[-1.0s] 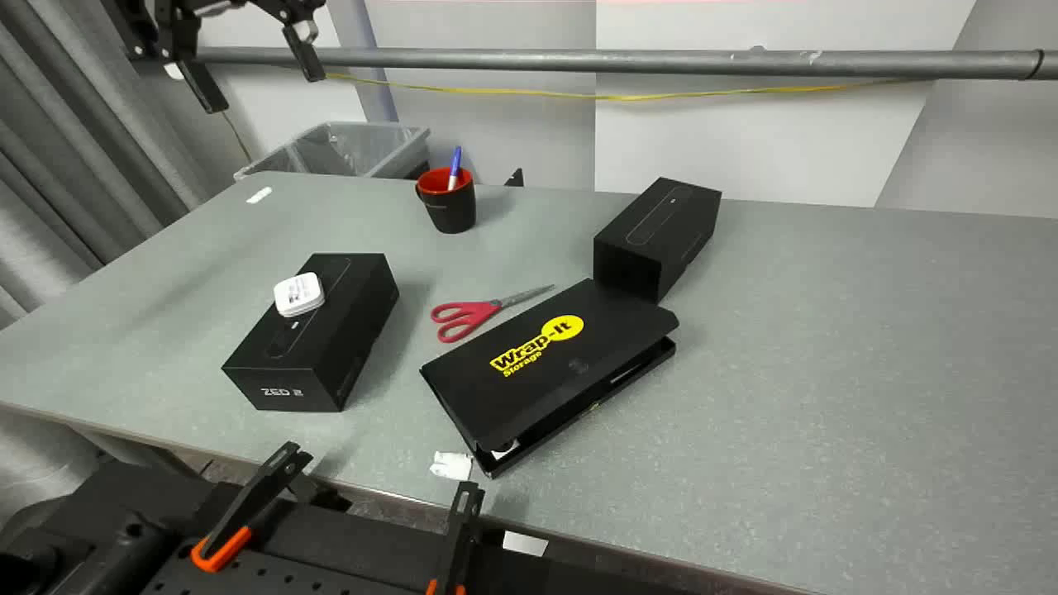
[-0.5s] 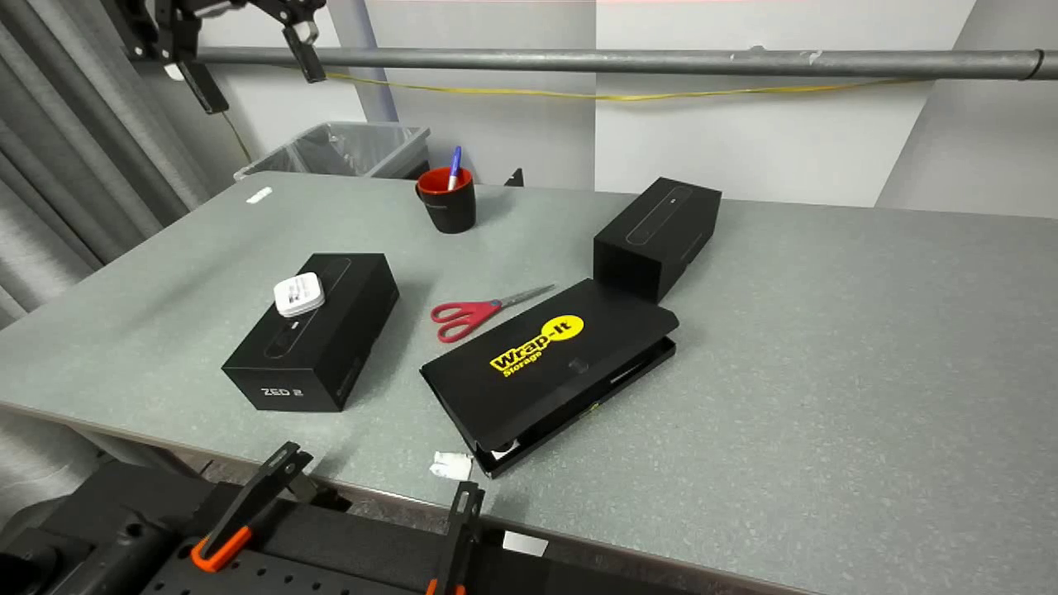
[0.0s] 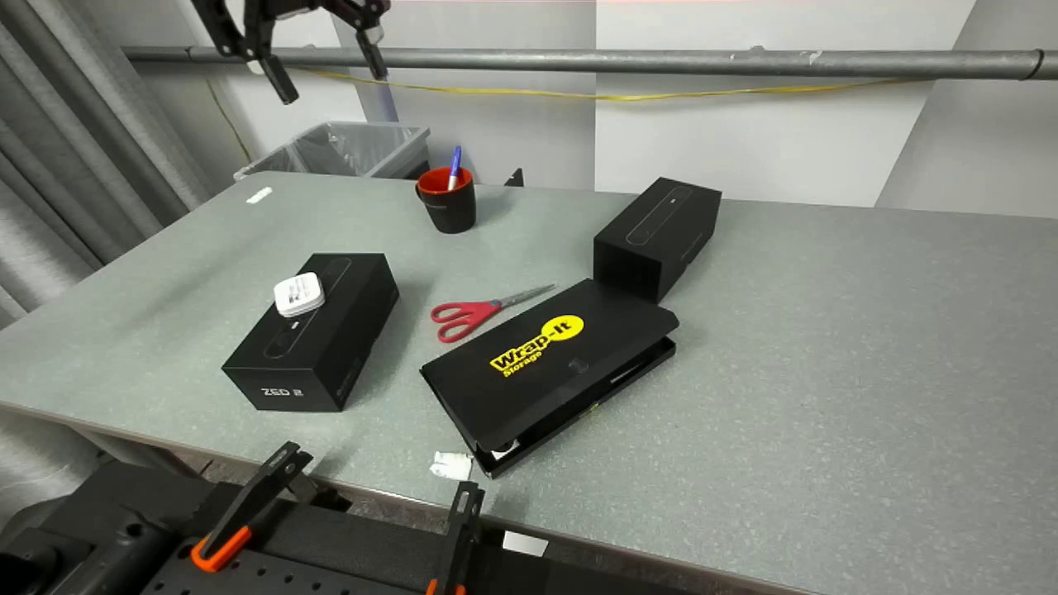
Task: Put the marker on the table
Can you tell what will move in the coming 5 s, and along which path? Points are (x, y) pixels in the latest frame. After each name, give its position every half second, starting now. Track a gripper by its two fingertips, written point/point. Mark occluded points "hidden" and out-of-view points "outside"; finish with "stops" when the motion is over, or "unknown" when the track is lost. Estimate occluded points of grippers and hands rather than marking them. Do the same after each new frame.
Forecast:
blue-capped marker: (451, 182) (451, 182) (451, 182) (451, 182) (451, 182) (451, 182) (451, 182) (451, 182) (451, 182) (451, 174) (450, 160)
gripper: (379, 74)/(296, 98) (434, 94)/(358, 100) (430, 106)/(359, 110) (437, 156)/(380, 154) (458, 157)/(407, 154) (463, 154)/(413, 151) (474, 152)/(427, 149) (477, 155)/(432, 151) (481, 158)/(439, 153) (476, 161)/(449, 157) (463, 159)/(459, 158)

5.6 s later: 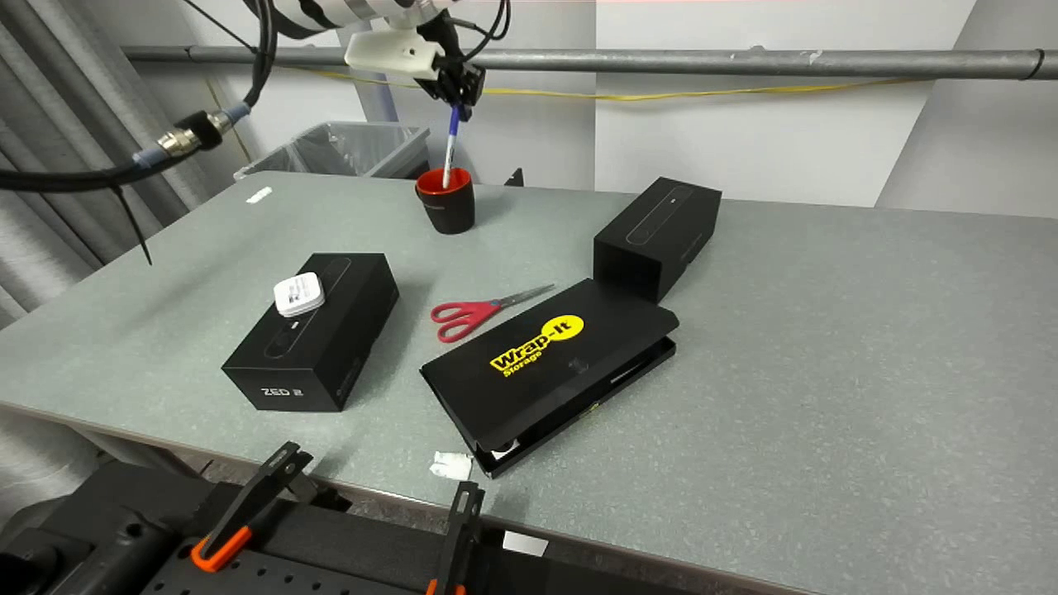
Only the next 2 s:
blue-capped marker: (450, 144) (476, 141) (493, 225) (498, 240) (501, 248)
gripper: (468, 116)/(465, 116) (500, 109)/(496, 109) (519, 211)/(516, 210) (536, 217)/(527, 214) (550, 198)/(523, 191)

